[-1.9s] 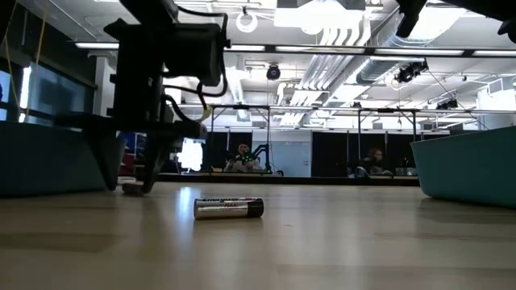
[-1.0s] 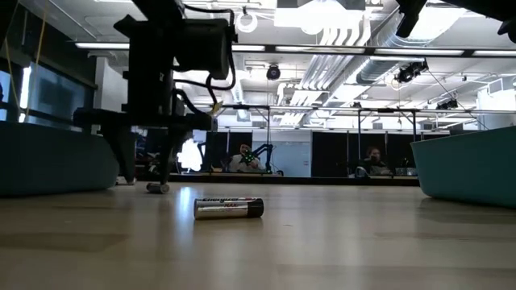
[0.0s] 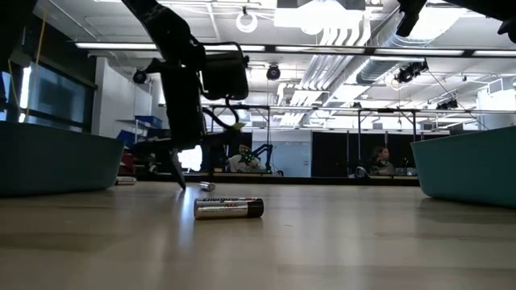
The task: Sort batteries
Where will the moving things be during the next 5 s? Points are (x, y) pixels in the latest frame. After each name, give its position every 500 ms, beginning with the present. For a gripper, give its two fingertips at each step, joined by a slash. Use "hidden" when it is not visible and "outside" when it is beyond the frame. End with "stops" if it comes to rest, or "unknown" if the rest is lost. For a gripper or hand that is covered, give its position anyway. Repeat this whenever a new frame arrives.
robot's left gripper: (187, 188)/(210, 185) (189, 191)/(212, 189) (195, 190)/(213, 189) (209, 137)/(212, 136) (93, 67)/(96, 67) (43, 141)/(47, 142) (40, 172)/(43, 173) (39, 179)/(44, 181) (42, 162)/(56, 167) (115, 101)/(128, 100) (230, 42)/(231, 16)

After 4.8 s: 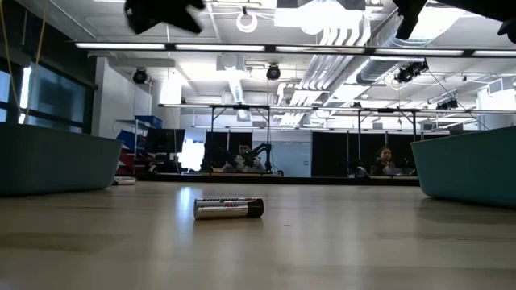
Energizer Max battery: (229, 209) (229, 209) (229, 209) (188, 154) (111, 51) hidden hidden hidden hidden hidden hidden
robot's left gripper: (198, 33)/(201, 13) (237, 142)/(243, 130) (233, 206)/(237, 210) (199, 192)/(202, 191) (103, 58)/(106, 58) (34, 137)/(39, 136) (18, 171)/(22, 171) (18, 181)/(37, 180) (47, 127)/(68, 125) (163, 57)/(171, 53) (148, 114)/(160, 114)

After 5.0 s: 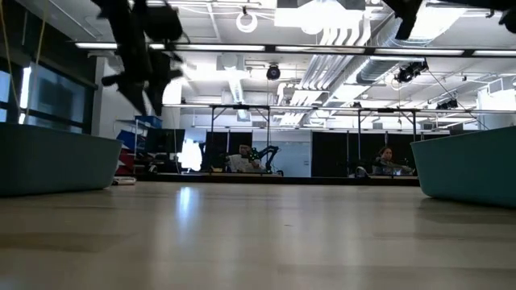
silver battery: (127, 180) (127, 180) (127, 180) (127, 180) (127, 180) (127, 180) (127, 180) (131, 179) (152, 115) (64, 81) hidden
robot's left gripper: (148, 114)/(160, 114) (137, 155)/(144, 158) (129, 171)/(135, 174) (136, 178)/(138, 180) (143, 170)/(143, 170) (132, 162)/(137, 164) (135, 178)/(140, 180) (137, 181)/(138, 182) (160, 115)/(161, 115) (83, 85)/(85, 85) (53, 158)/(55, 158)

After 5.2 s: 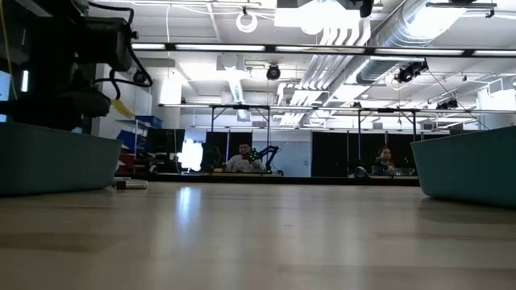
silver and black battery: (132, 184) (133, 185) (133, 185) (133, 185) (133, 185) hidden hidden hidden hidden hidden (271, 22)
robot's left gripper: (47, 164)/(50, 164) (30, 163)/(41, 163) (162, 87)/(168, 79) (158, 163)/(167, 161) (139, 186)/(145, 189) (199, 147)/(200, 146) outside outside outside outside (270, 17)/(267, 15)
robot's right gripper: outside outside outside outside outside outside outside outside outside (294, 12)/(294, 16) (286, 23)/(286, 27)

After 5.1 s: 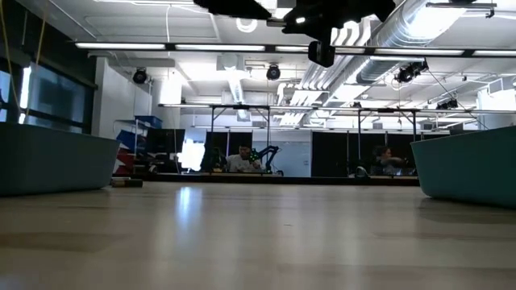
silver and black battery: (271, 22) (279, 32) (282, 38) (283, 40) (284, 42) hidden hidden hidden (377, 190) (341, 190) (309, 190)
robot's left gripper: (270, 17)/(268, 16) (283, 36)/(282, 42) (279, 32)/(281, 39) (281, 34)/(282, 38) (281, 38)/(281, 39) (244, 82)/(244, 82) (245, 82)/(245, 82) (238, 82)/(239, 82) (295, 105)/(295, 103) (318, 149)/(315, 153) (315, 169)/(307, 179)
robot's right gripper: (286, 22)/(286, 27) (285, 23)/(286, 28) (286, 34)/(287, 38) (283, 35)/(284, 39) (280, 34)/(283, 45) (286, 31)/(293, 53) (365, 106)/(379, 114) (372, 124)/(384, 128) (357, 63)/(367, 77) (360, 38)/(372, 56) (363, 32)/(376, 51)

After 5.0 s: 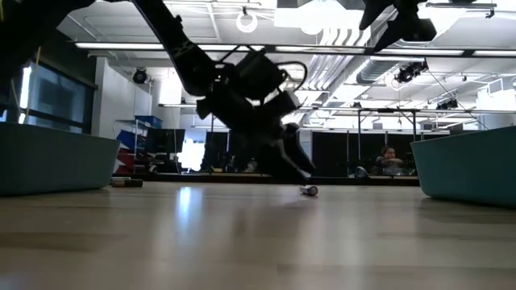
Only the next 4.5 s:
silver and black battery: (309, 190) (305, 190) (261, 164) (139, 84) (56, 129) hidden hidden hidden hidden hidden
robot's left gripper: (315, 169)/(307, 179) (302, 196)/(295, 201) (270, 168)/(270, 167) (146, 88)/(149, 87) (44, 118)/(49, 117) (33, 158)/(37, 158) (27, 176)/(39, 178) (71, 115)/(88, 112) (145, 109)/(155, 107) (123, 152)/(135, 153)
robot's right gripper: (363, 32)/(376, 51) (362, 32)/(376, 51) (350, 40)/(363, 54) (316, 31)/(324, 43) (302, 41)/(308, 53) (297, 32)/(304, 46) (297, 31)/(303, 46) (296, 30)/(303, 45) (295, 27)/(302, 44) (291, 10)/(296, 31)

